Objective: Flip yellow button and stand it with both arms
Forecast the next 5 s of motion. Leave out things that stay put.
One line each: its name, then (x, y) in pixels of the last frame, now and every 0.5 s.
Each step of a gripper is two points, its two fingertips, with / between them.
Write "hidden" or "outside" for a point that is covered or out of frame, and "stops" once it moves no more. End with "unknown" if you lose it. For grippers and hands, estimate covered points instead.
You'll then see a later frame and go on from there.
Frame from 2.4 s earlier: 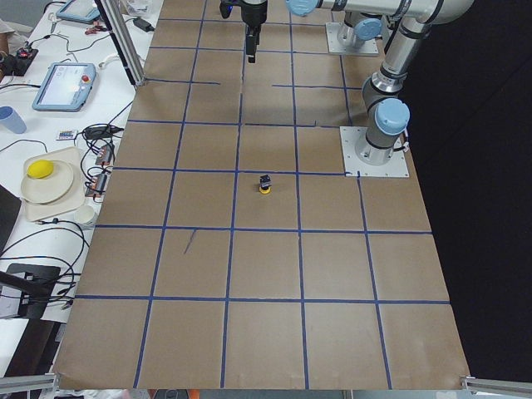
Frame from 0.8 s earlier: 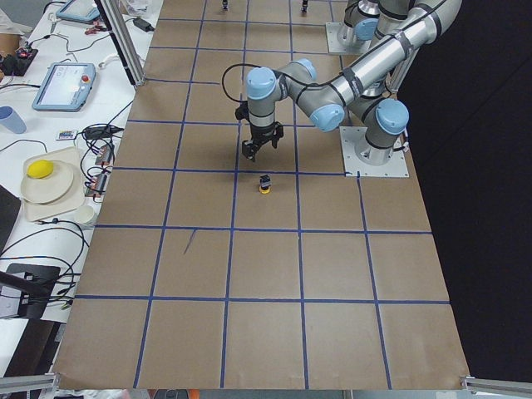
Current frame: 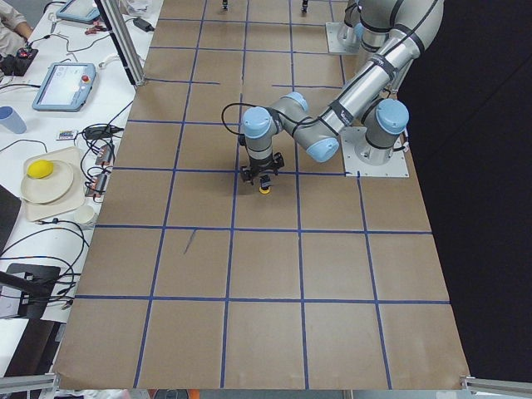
yellow and black push button: (265, 184) (265, 184) (265, 184) (264, 177) (265, 144) hidden hidden hidden hidden hidden hidden
robot's left gripper: (254, 185)/(276, 176) (255, 185)/(277, 178) (256, 186)/(274, 180) (260, 185)/(269, 182) (260, 160)/(268, 155) (261, 83)/(267, 74) (260, 14)/(264, 2) outside outside outside outside

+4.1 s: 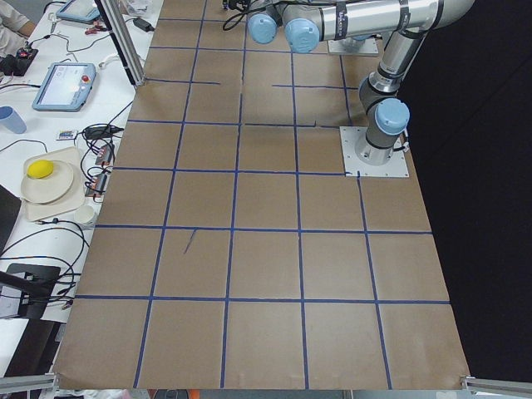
robot's left gripper: outside outside outside outside outside outside outside outside (249, 26)/outside (242, 48)/(242, 23) (237, 54)/(235, 31)

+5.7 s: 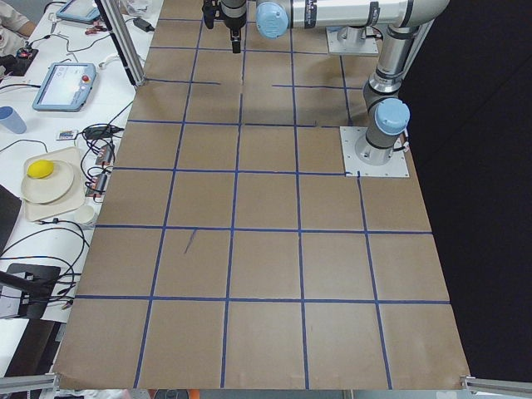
robot's left gripper: (235, 54)/(234, 31) (235, 61)/(234, 40) (237, 63)/(236, 44) (241, 63)/(241, 47) stops
robot's right gripper: outside outside (262, 1)/outside (263, 2)/outside outside outside outside outside outside outside outside

